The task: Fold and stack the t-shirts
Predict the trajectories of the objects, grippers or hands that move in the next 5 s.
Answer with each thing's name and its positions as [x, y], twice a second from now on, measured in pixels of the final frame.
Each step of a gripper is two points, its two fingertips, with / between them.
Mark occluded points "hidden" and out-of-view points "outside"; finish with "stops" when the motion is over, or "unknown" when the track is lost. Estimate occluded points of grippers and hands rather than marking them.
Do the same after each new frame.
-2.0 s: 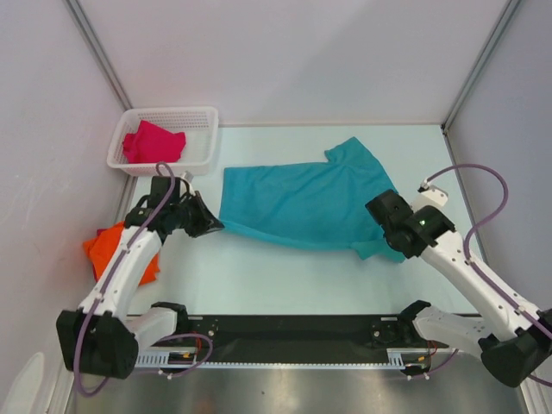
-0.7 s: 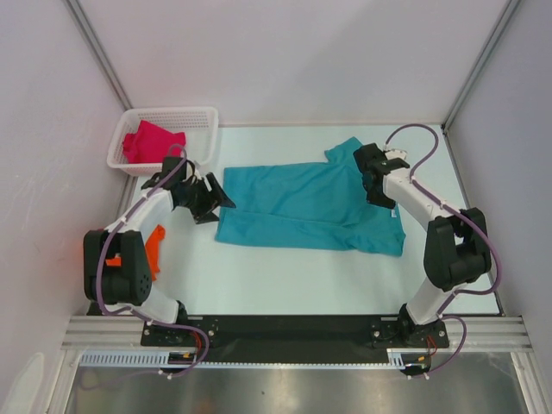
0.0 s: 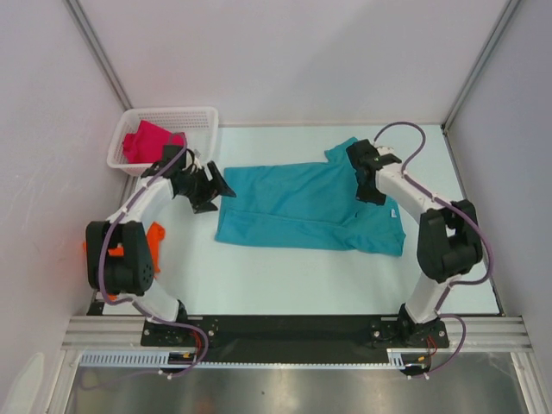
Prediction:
robot's left gripper: [217, 207]/[235, 195] [217, 164]/[236, 157] [225, 160]/[243, 152] [221, 161]/[237, 149] [223, 162]/[239, 149] [225, 162]/[243, 149] [226, 160]/[244, 146] [221, 162]/[241, 150] [219, 172]/[243, 166] [220, 182]/[245, 179] [222, 175]/[246, 171]
robot's right gripper: [368, 200]/[378, 202] [346, 144]/[351, 151] [371, 131]/[376, 140] [382, 141]/[387, 151] [370, 148]/[376, 157] [371, 146]/[377, 154] stops

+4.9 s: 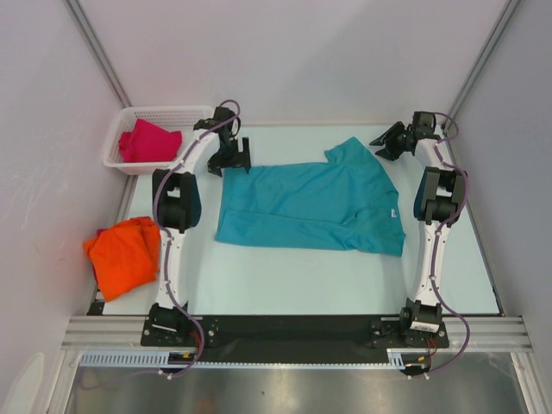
teal t-shirt: [317, 204] [317, 204] [317, 204] [317, 204] [317, 204] [316, 203] [315, 204] [314, 208] [312, 212] [311, 217] [311, 218]
robot's left gripper: [221, 176]/[246, 173] [223, 176]/[244, 173] [227, 178]/[227, 178] [227, 180]/[227, 180] [225, 178]/[225, 178] [225, 174]/[225, 174] [225, 169]/[225, 169] [224, 182]/[224, 182] [226, 191]/[226, 191] [226, 201]/[226, 201] [222, 212]/[222, 212]
robot's right gripper: [371, 145]/[376, 153] [370, 146]/[375, 154] [367, 149]/[372, 157] [370, 153]/[370, 153] [370, 151]/[370, 151] [369, 144]/[369, 144] [373, 146]/[373, 146] [373, 162]/[373, 162] [381, 173]/[381, 173] [382, 191]/[382, 191] [390, 206]/[390, 206]

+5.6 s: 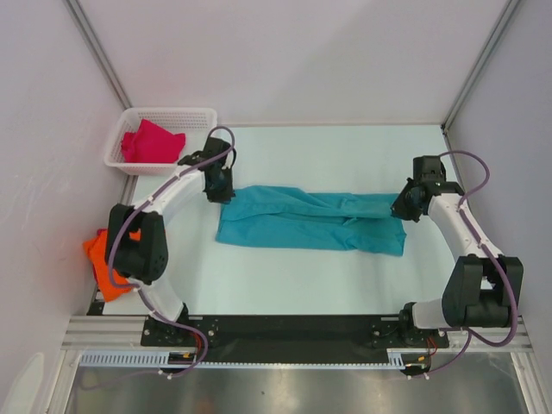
robot's left gripper: [228, 202]/[228, 202] [229, 195]/[229, 195] [223, 198]/[232, 196] [231, 203]/[231, 203] [228, 196]/[228, 196] [222, 205]/[222, 205] [220, 219]/[233, 218] [215, 219]/[241, 215] [220, 219]/[247, 215] stops
robot's right gripper: [394, 214]/[394, 214] [395, 216]/[395, 216] [393, 216]/[393, 216] [393, 217]/[393, 217] [393, 216]/[393, 216] [395, 218]/[395, 218] [390, 227]/[399, 232] [381, 221]/[392, 228] [336, 202]/[347, 206] [337, 209]/[348, 212] [347, 226]/[357, 229]

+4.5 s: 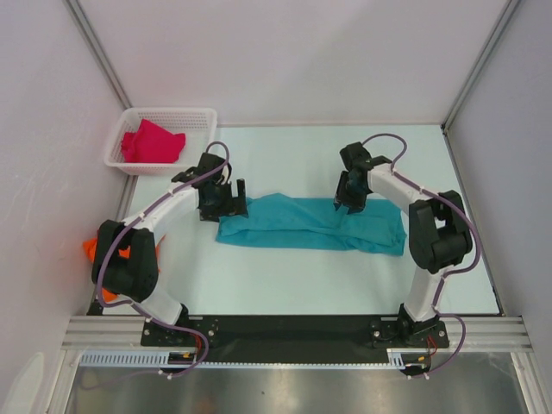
robot's right gripper: [337, 209]/[348, 212] [347, 226]/[357, 229] [340, 218]/[351, 221] [348, 220]/[348, 220] [344, 234]/[344, 234] [336, 239]/[345, 241] [346, 212]/[356, 215] [361, 228]/[371, 230] [366, 241]/[376, 243] [370, 212]/[384, 218] [379, 206]/[392, 212]

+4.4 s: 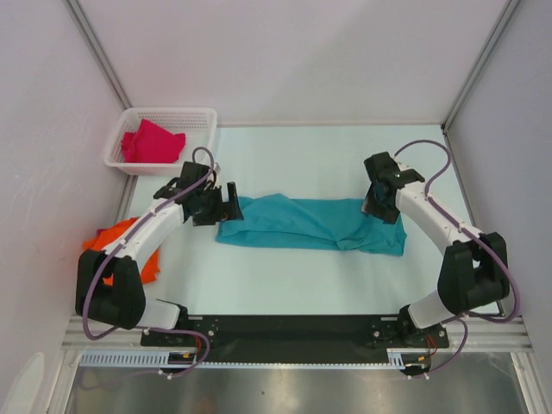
teal t-shirt: [310, 224] [310, 224] [310, 224] [310, 224] [310, 224] [311, 223] [317, 219] [320, 217] [321, 216] stops
robot's right gripper: [369, 215]/[384, 221] [379, 206]/[392, 212] [390, 211]/[402, 217] [389, 214]/[401, 221] [392, 218]/[396, 220] [395, 219]/[395, 219] [399, 193]/[399, 193] [400, 190]/[400, 190] [400, 185]/[400, 185] [400, 184]/[400, 184] [401, 175]/[401, 175]

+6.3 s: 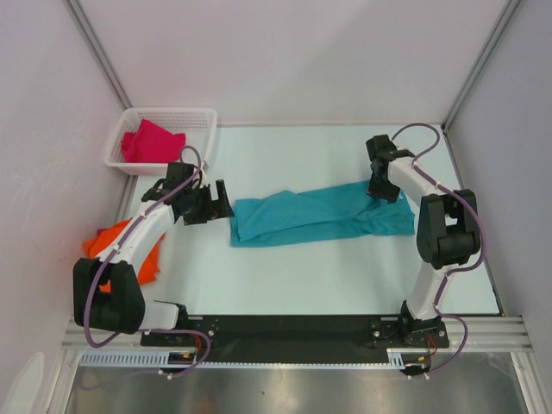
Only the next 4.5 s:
robot's right gripper: [377, 198]/[388, 202] [380, 212]/[380, 212] [380, 225]/[381, 225] [374, 230]/[383, 232] [380, 205]/[389, 208] [380, 226]/[388, 227] [382, 224]/[392, 226] [383, 203]/[394, 207] [384, 235]/[395, 238] [381, 225]/[393, 229]

